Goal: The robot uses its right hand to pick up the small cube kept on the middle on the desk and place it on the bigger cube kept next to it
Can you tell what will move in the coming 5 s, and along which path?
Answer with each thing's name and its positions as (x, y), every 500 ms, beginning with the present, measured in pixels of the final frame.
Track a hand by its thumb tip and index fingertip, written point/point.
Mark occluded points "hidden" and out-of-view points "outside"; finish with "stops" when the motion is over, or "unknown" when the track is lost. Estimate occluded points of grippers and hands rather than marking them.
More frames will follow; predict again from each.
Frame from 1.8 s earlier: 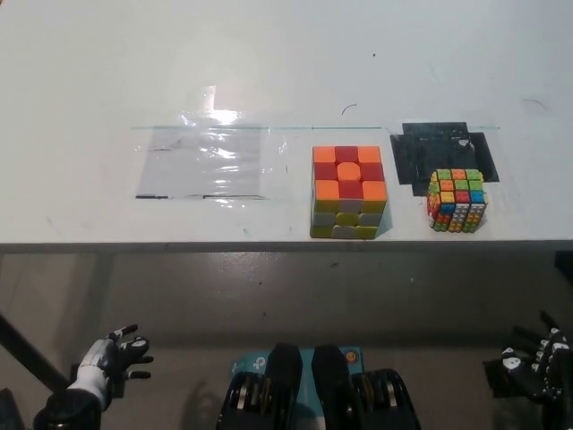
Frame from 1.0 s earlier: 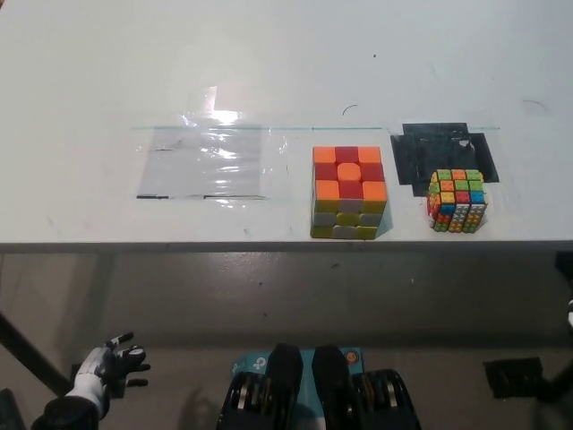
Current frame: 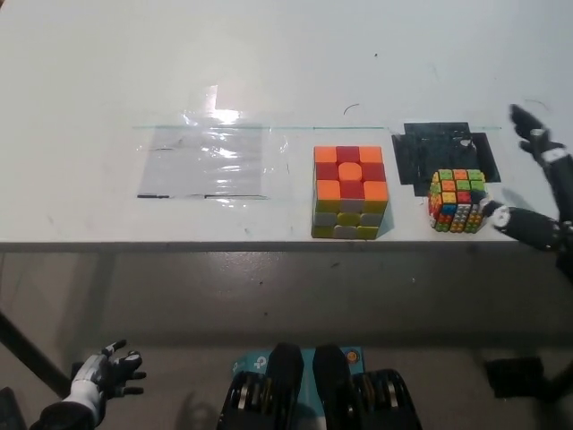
small multicolored puzzle cube: (457, 201) (457, 201) (463, 189) (467, 188) (461, 188) (458, 187) (458, 187) (460, 189) (470, 186) (471, 158) (460, 142)
left robot hand: (139, 356)/(126, 342) (131, 340)/(140, 348) (129, 309)/(137, 334) (127, 299)/(136, 328) (121, 292)/(131, 324) (117, 288)/(129, 320) (115, 285)/(130, 316) (114, 284)/(129, 316) (115, 287)/(130, 318) (116, 291)/(132, 322) (118, 293)/(134, 324)
right robot hand: (472, 193)/(512, 107) (418, 217)/(437, 123) (416, 212)/(420, 131) (445, 220)/(452, 150) (444, 214)/(447, 156) (434, 203)/(435, 164) (428, 199)/(427, 176) (427, 202)/(424, 185) (436, 196)/(442, 170) (437, 165)/(439, 132) (425, 144)/(424, 122)

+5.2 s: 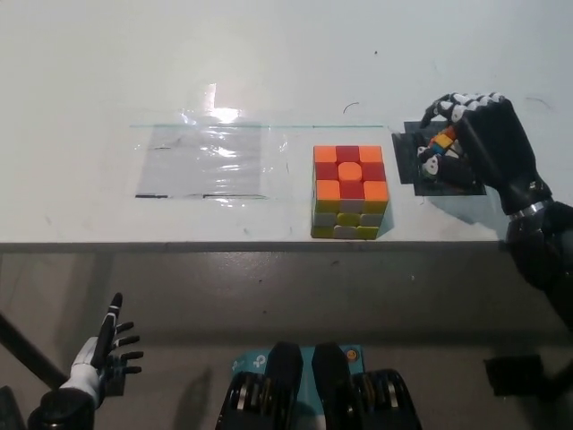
small multicolored puzzle cube: (455, 142) (409, 107) (365, 104) (359, 133) (359, 137) (360, 139) (363, 138) (367, 136) (372, 133) (370, 133) (367, 133)
left robot hand: (119, 294)/(134, 325) (118, 314)/(133, 346) (120, 316)/(134, 348) (119, 314)/(135, 347) (117, 306)/(129, 336) (116, 305)/(130, 336) (117, 307)/(133, 338) (116, 311)/(131, 342) (111, 325)/(124, 355) (108, 341)/(120, 368) (109, 342)/(124, 368)
right robot hand: (419, 142)/(421, 126) (366, 98)/(369, 85) (320, 98)/(316, 73) (313, 123)/(315, 109) (313, 128)/(314, 104) (312, 142)/(307, 68) (308, 176)/(304, 77) (304, 175)/(298, 78) (291, 181)/(292, 76) (366, 214)/(388, 114) (481, 326)/(505, 271)

